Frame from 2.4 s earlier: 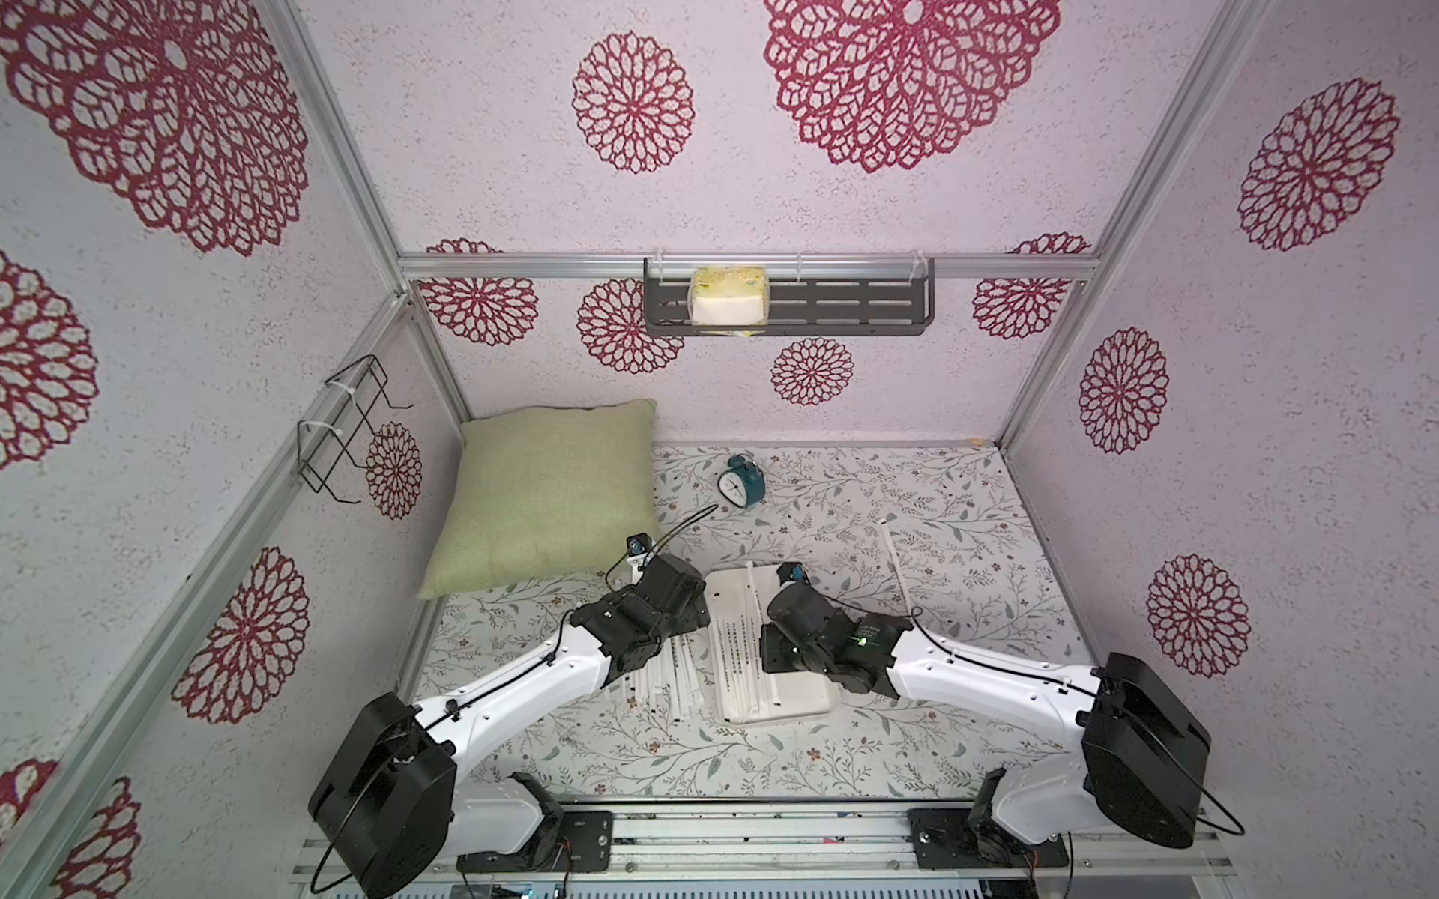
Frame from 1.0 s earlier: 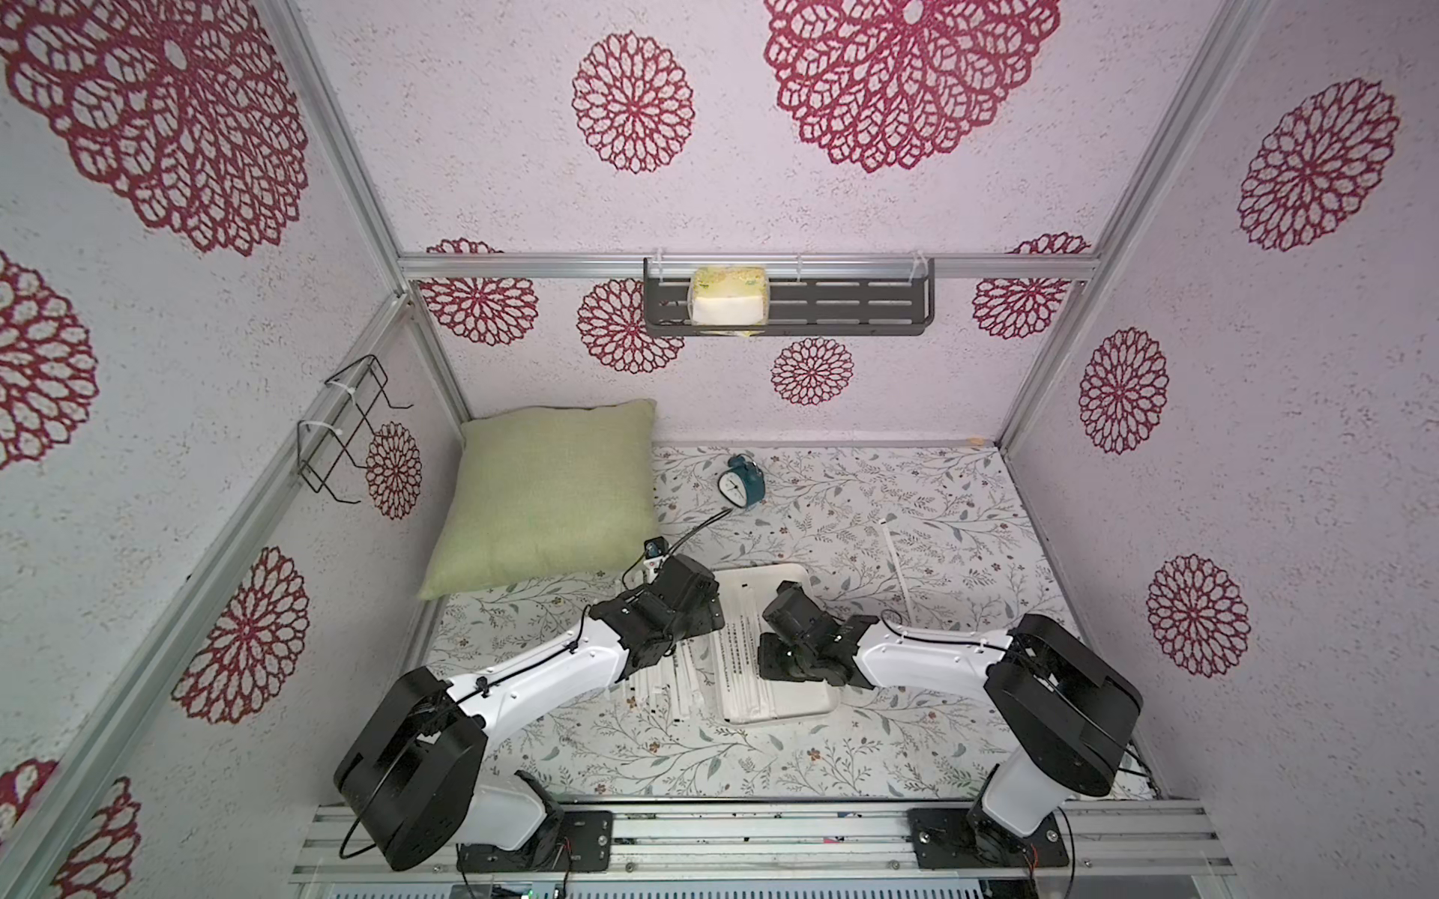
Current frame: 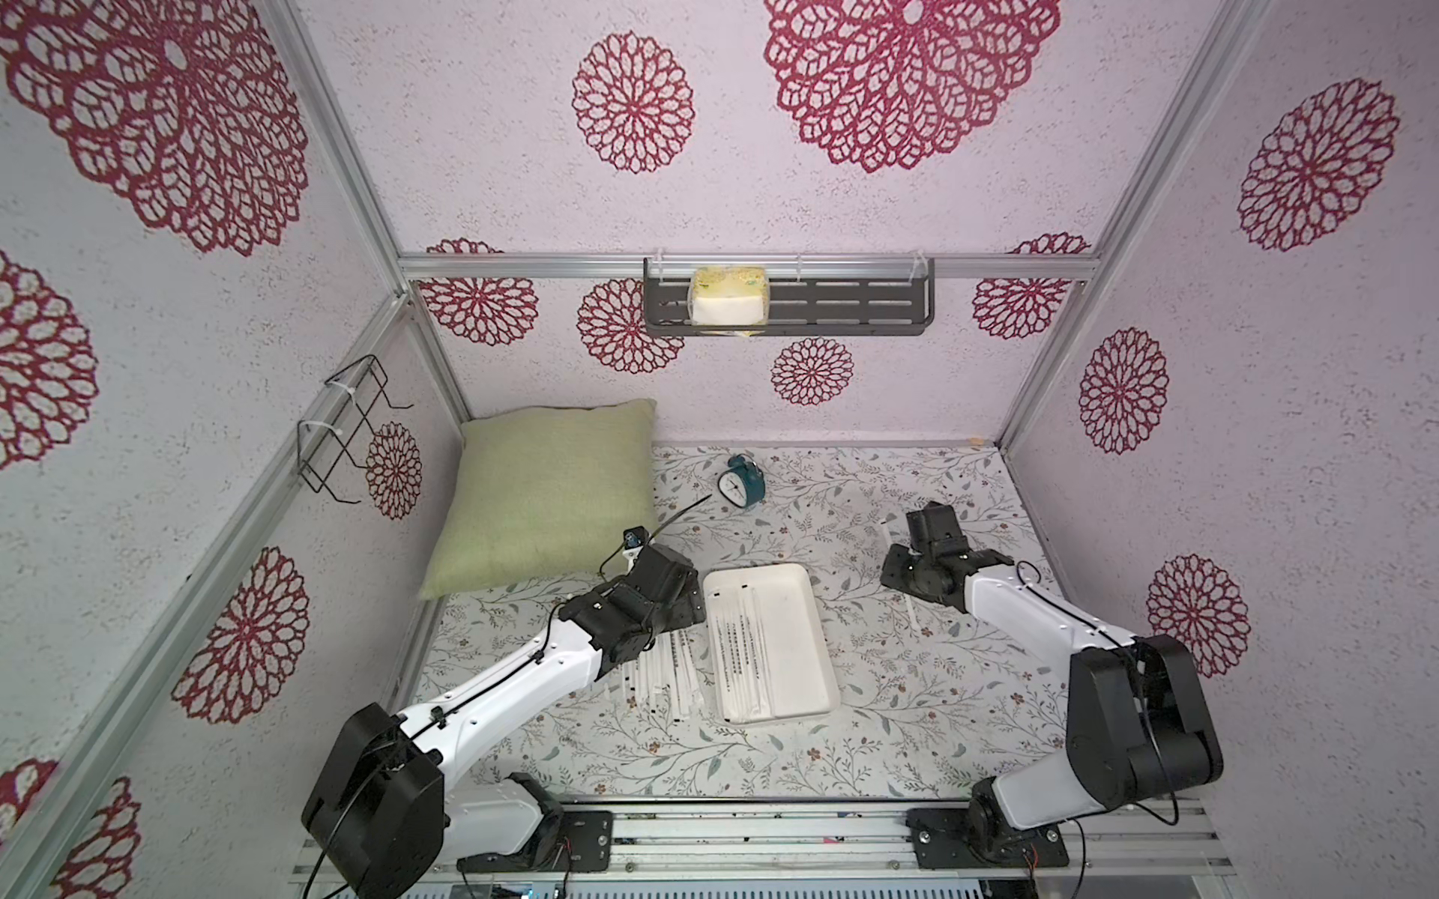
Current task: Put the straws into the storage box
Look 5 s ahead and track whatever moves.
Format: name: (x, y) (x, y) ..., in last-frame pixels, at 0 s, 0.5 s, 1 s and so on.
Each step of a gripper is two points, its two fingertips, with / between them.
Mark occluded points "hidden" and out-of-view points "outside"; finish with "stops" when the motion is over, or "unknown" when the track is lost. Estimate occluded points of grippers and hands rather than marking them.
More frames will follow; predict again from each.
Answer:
white wrapped straw: (902, 580) (860, 584) (818, 587) (776, 591) (772, 628) (767, 650) stops
robot's left gripper: (644, 605)/(695, 593) (667, 602)/(718, 591) (663, 603)/(714, 592) (646, 619)/(695, 604) (654, 619)/(702, 603) (654, 619)/(702, 603) (640, 618)/(686, 603) (599, 637)/(628, 626) (616, 651)/(631, 646) (612, 655)/(625, 651) (611, 660)/(614, 659)
robot's right gripper: (883, 570)/(905, 577) (893, 588)/(914, 594) (897, 585)/(903, 586) (777, 605)/(781, 605) (780, 660)/(783, 661) (771, 662)/(775, 663) (766, 656)/(776, 659) (760, 631)/(784, 635) (767, 621)/(790, 624) stops

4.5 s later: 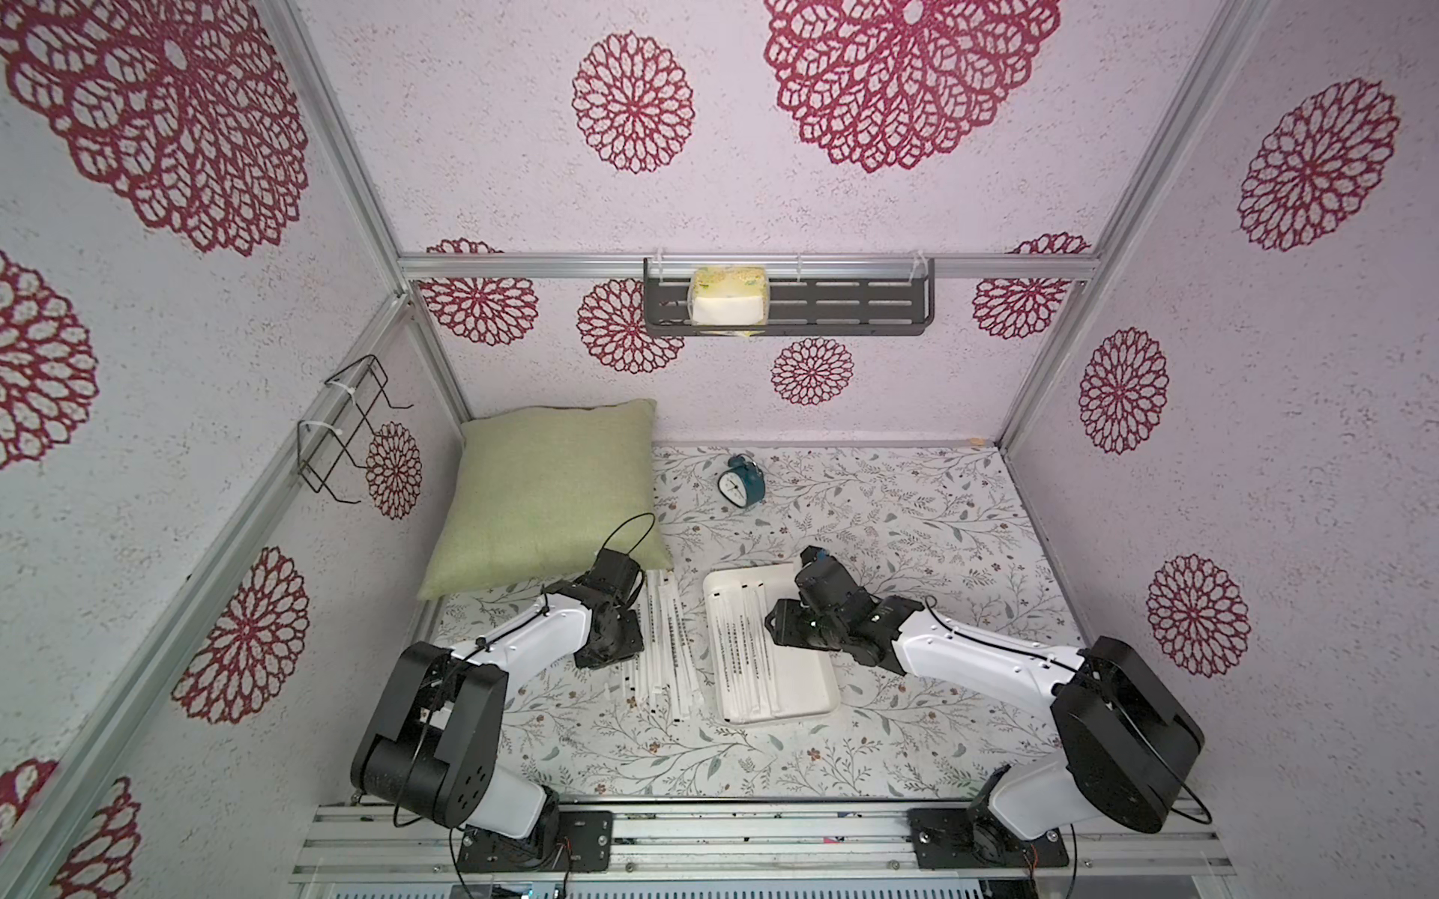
white wrapped straw: (627, 643) (621, 645) (630, 652) (710, 628) (778, 631) (777, 638) stops
robot's left gripper: (612, 655)/(625, 651) (611, 660)/(614, 659) (614, 678)/(615, 677) (721, 607)/(723, 607) (786, 623)/(788, 623) (783, 648)/(784, 648) (778, 651)/(784, 651) (775, 650)/(787, 650) (752, 617)/(771, 617) (586, 623)/(638, 611) (576, 639)/(623, 624)
robot's right gripper: (767, 622)/(789, 625) (763, 620)/(784, 623) (763, 615)/(783, 619) (827, 558)/(845, 567) (877, 573)/(895, 584) (875, 578)/(893, 588) (872, 577)/(890, 587) (869, 577)/(886, 587) (851, 592)/(867, 599) (784, 613)/(795, 615) (774, 614)/(786, 616)

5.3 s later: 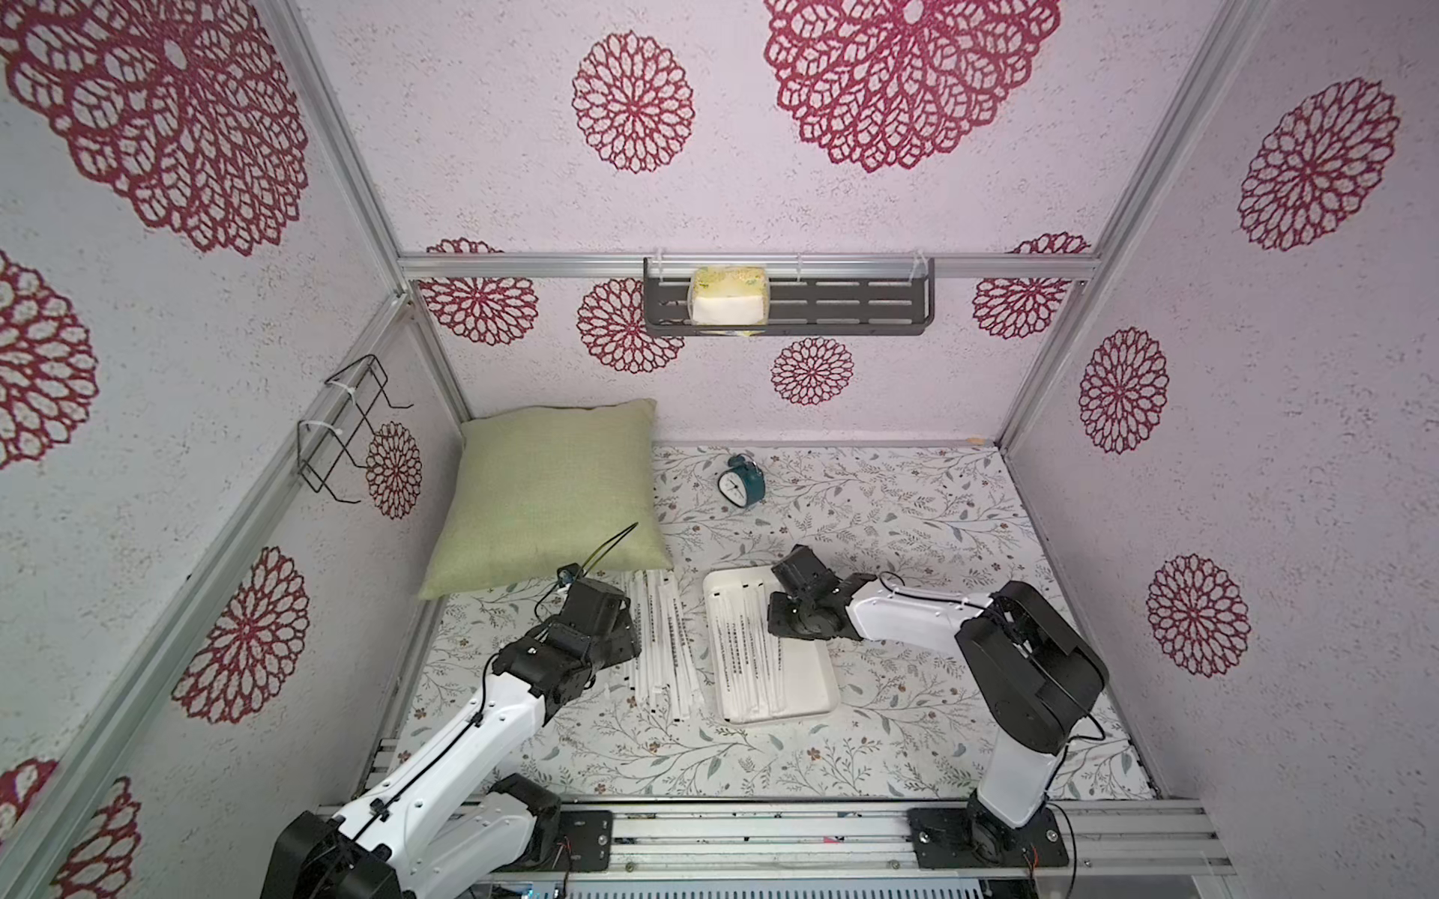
white wrapped straw: (636, 638) (636, 638) (636, 638) (636, 638) (639, 638) (642, 638) (670, 617) (703, 592) (720, 588) (727, 588) (742, 593)
robot's left gripper: (587, 642)/(629, 628) (587, 645)/(622, 629) (595, 648)/(619, 637) (624, 628)/(638, 622) (634, 639)/(639, 637) (633, 632)/(636, 631) (656, 606)/(658, 606) (705, 578)/(706, 579) (722, 575)/(723, 575) stops
robot's right gripper: (773, 622)/(784, 623) (767, 619)/(776, 620) (763, 595)/(780, 597) (769, 605)/(786, 607) (766, 607)/(783, 609) (765, 606)/(781, 608) (767, 603)/(782, 605) (729, 565)/(746, 564) (720, 558)/(735, 557) stops

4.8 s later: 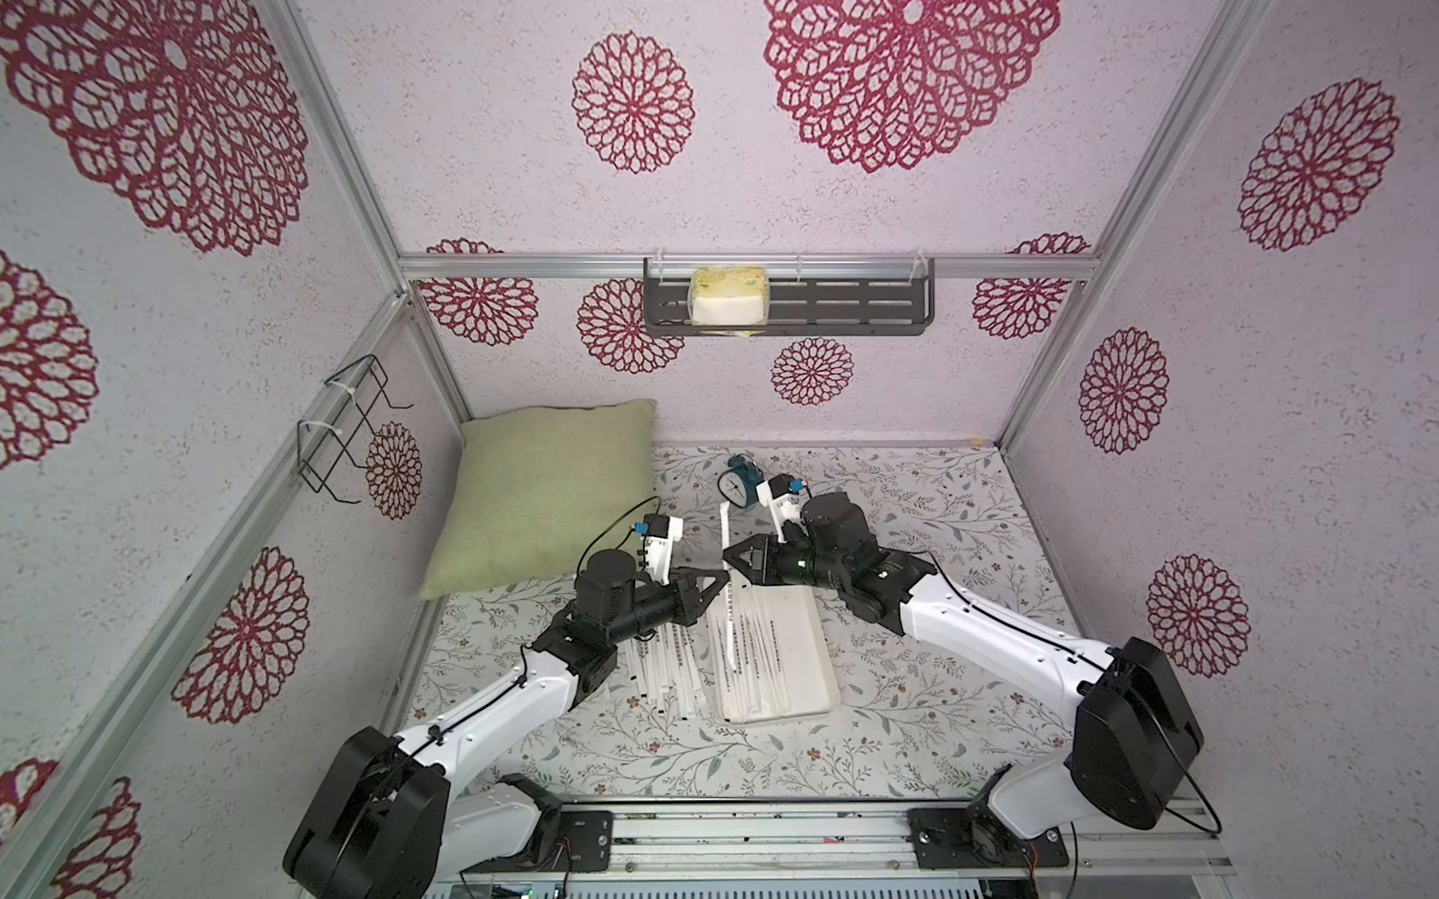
white wrapped straw: (728, 589) (762, 598) (782, 627) (785, 638) stops
robot's left gripper: (727, 578)/(729, 578) (712, 588)/(729, 587) (604, 606)/(640, 593) (605, 614)/(641, 600) (599, 622)/(636, 609) (568, 628)/(620, 605) (571, 625)/(621, 602) (577, 628)/(623, 607) (582, 633)/(620, 615) (600, 645)/(621, 636) (614, 637)/(628, 632)
robot's right gripper: (723, 555)/(727, 555) (739, 560)/(743, 560) (783, 601)/(788, 601) (784, 612)/(789, 612) (784, 615)/(789, 615) (789, 612)/(793, 612) (789, 617)/(794, 617) (783, 618)/(788, 619) (780, 618)/(787, 619) (779, 598)/(796, 600) (784, 603)/(802, 605)

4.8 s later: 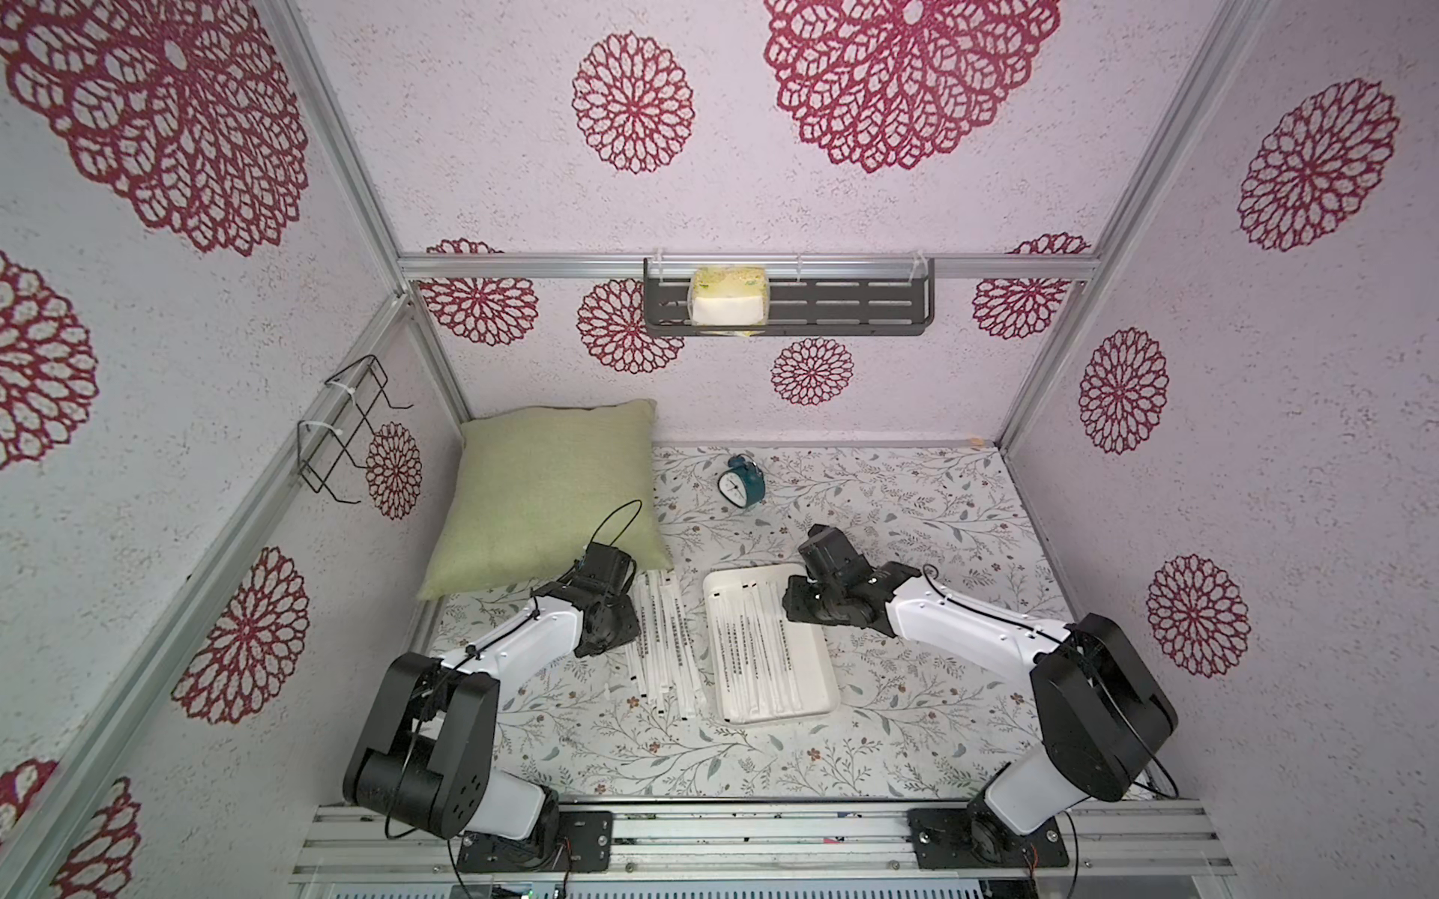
white wrapped straw: (643, 641) (639, 642) (646, 642) (685, 637) (723, 633) (780, 635) (793, 644) stops
robot's left gripper: (609, 637)/(625, 631) (618, 647)/(624, 645) (608, 654)/(627, 647) (614, 671)/(620, 669) (676, 646)/(679, 645) (794, 626)/(796, 626) (796, 647)/(801, 646) (791, 656)/(802, 654) (787, 640)/(802, 637) (610, 626)/(655, 612) (593, 645)/(632, 630)
robot's right gripper: (784, 602)/(801, 604) (783, 600)/(800, 602) (778, 593)/(795, 596) (779, 597)/(795, 599) (798, 578)/(813, 582) (857, 556)/(872, 561) (857, 567)/(871, 573) (854, 565)/(868, 570) (848, 571)/(860, 575) (790, 617)/(799, 618) (791, 625)/(797, 625)

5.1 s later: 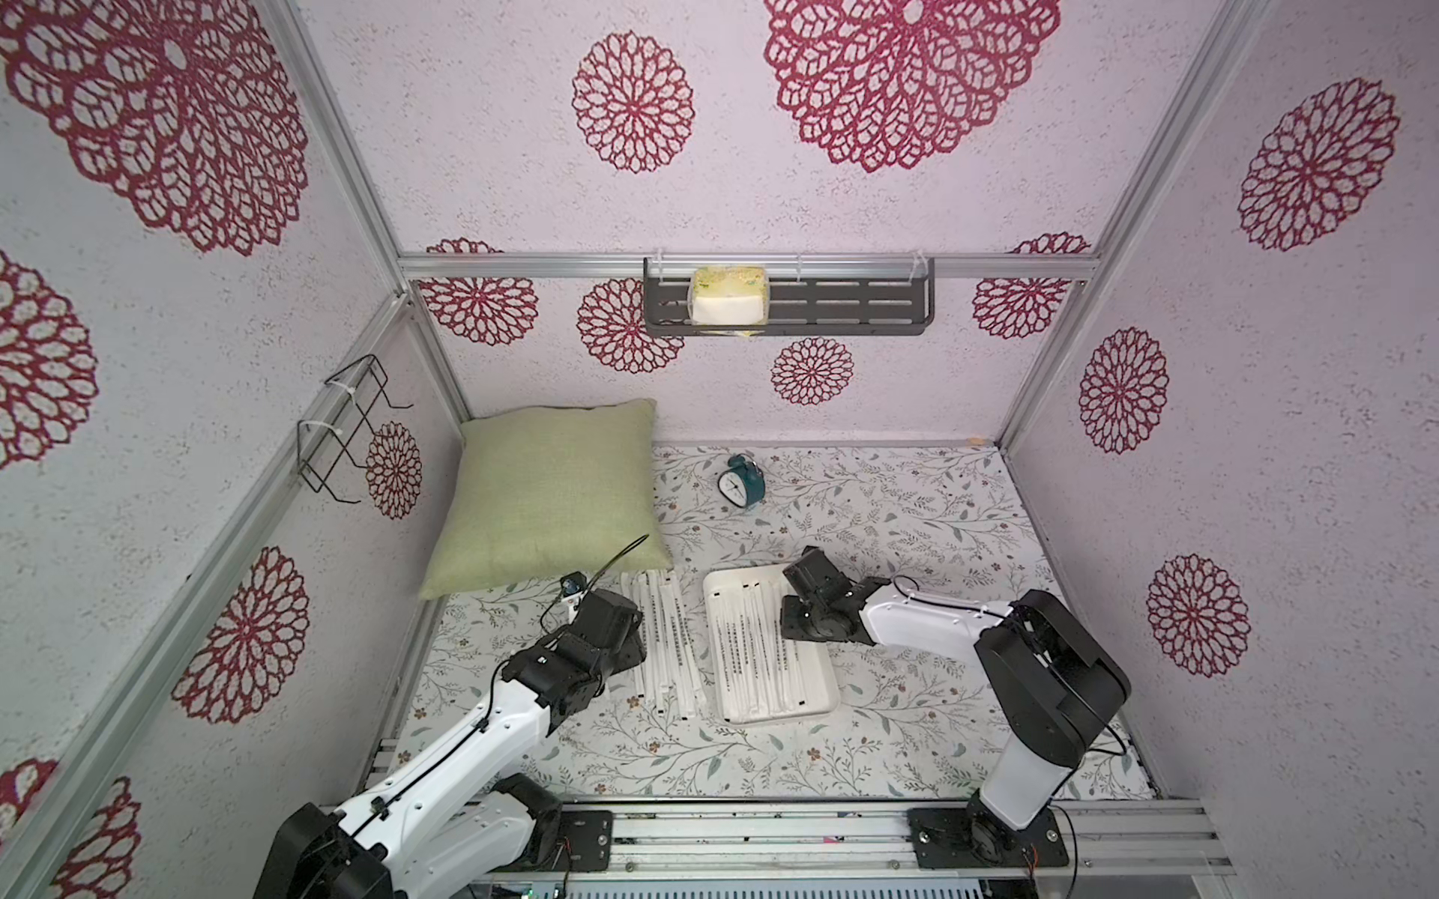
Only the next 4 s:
white wrapped straw: (648, 643) (648, 643) (648, 643) (648, 643) (642, 648) (639, 650) (648, 620) (693, 597) (711, 590)
robot's left gripper: (594, 647)/(632, 632) (595, 647)/(620, 636) (618, 637)/(633, 631) (629, 646)/(636, 643) (624, 656)/(636, 652) (623, 666)/(627, 664) (635, 644)/(641, 642) (695, 597)/(701, 597) (714, 596)/(718, 596)
robot's right gripper: (790, 623)/(796, 624) (782, 608)/(790, 609) (785, 606)/(793, 607) (782, 603)/(790, 604) (779, 601)/(787, 603) (776, 601)/(785, 602) (737, 599)/(745, 600) (705, 562)/(717, 562) (711, 559)/(724, 559)

